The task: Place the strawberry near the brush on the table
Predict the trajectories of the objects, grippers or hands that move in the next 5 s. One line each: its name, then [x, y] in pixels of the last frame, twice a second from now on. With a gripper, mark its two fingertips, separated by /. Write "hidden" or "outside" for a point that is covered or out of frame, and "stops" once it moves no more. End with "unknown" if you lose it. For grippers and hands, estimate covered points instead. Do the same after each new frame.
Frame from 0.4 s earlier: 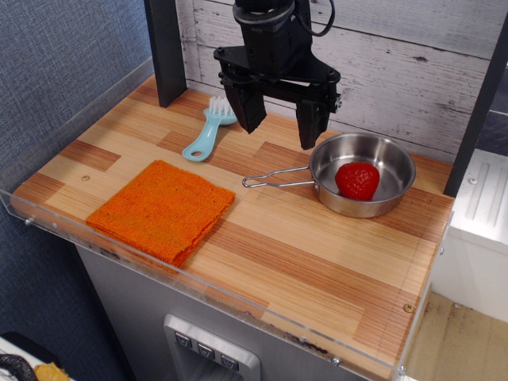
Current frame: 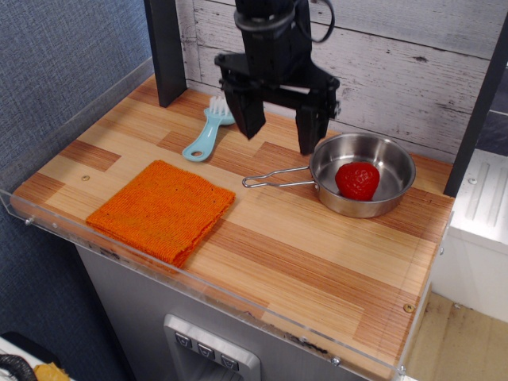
red toy strawberry: [357, 181] [357, 181] [357, 181] [351, 170] [333, 113] [242, 105] [237, 126] [259, 137] stops
black robot gripper: [250, 138]/[306, 154] [281, 157]/[335, 174] [312, 176]/[365, 194] [323, 174]/[368, 189] [305, 117]/[352, 129] [216, 110]/[258, 119] [214, 130]/[253, 137] [234, 130]/[274, 137] [223, 80]/[273, 87] [205, 85]/[258, 91] [209, 106]/[263, 121]

